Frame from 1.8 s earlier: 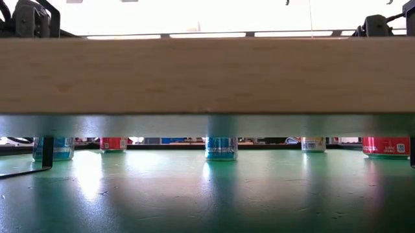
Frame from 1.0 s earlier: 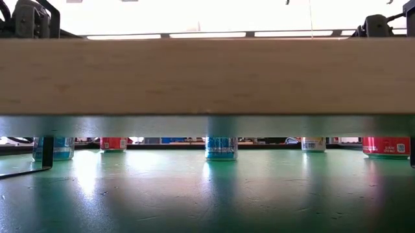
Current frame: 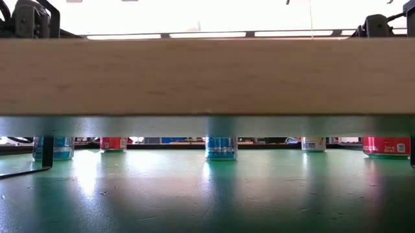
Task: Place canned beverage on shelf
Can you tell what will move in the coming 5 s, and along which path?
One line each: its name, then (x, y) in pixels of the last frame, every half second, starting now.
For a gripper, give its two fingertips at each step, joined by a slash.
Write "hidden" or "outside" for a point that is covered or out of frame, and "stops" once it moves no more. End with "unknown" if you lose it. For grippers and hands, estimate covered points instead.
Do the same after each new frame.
left gripper: (89, 40)/(87, 40) (91, 28)/(89, 27) (92, 20)/(89, 19) outside (133, 70)/(158, 49) (119, 84)/(154, 74) (107, 99)/(148, 97) (101, 108)/(143, 107) (99, 115)/(139, 115) (100, 121)/(134, 121) (102, 124)/(131, 124)

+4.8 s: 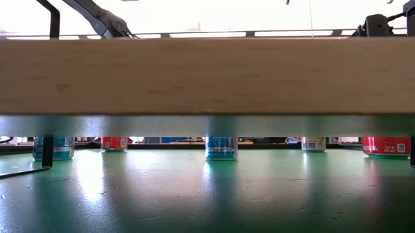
red soda can: (115, 130) (117, 130) hidden hidden hidden (148, 53) (130, 44) (100, 30) (69, 18) (27, 7) (12, 3)
left gripper: (101, 124)/(132, 124) (104, 124)/(131, 124) (118, 109)/(146, 109) (126, 94)/(156, 94) (129, 77)/(163, 78) (127, 57)/(168, 60) (101, 39)/(161, 43) (65, 24)/(141, 30) (32, 9)/(120, 18) outside outside

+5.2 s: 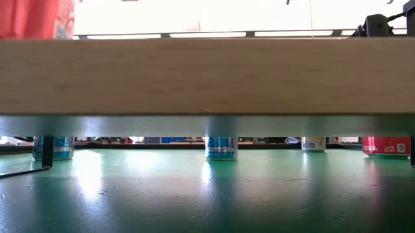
red soda can: (16, 3) (29, 6) (29, 6) (26, 3) (21, 2) (15, 0) (13, 0) (11, 0) (10, 0) (16, 0) (16, 0)

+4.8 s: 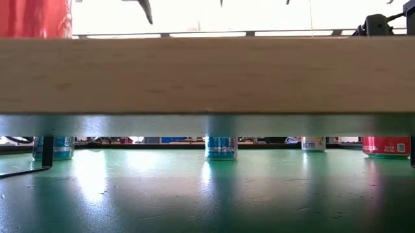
blue Red Bull can: (54, 121) (54, 121) (54, 121) (54, 121) (54, 121) (73, 107) (120, 73) (167, 38) (174, 13) (168, 14) (167, 19)
left gripper: (152, 25)/(222, 7) (128, 32)/(182, 26) (84, 56)/(135, 52) (52, 81)/(101, 79) (41, 103)/(87, 102) (57, 98)/(99, 98) (101, 66)/(146, 64) (145, 34)/(192, 30) (147, 10)/(199, 6) (136, 11)/(195, 9) (132, 12)/(196, 13)

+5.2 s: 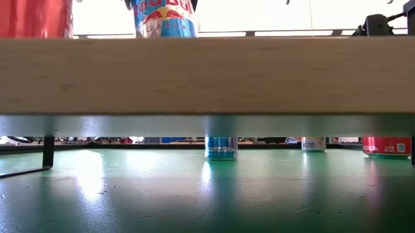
blue Red Bull can: (165, 18) (166, 21) (155, 20) (136, 28) (137, 30) (137, 31) (137, 31) (137, 31) (145, 25) (154, 9) (166, 2)
left gripper: (130, 10)/(195, 12) (131, 14)/(195, 10) (124, 11)/(187, 10) (107, 16)/(171, 18) (103, 18)/(176, 18) outside outside (105, 0)/(173, 2) outside outside outside

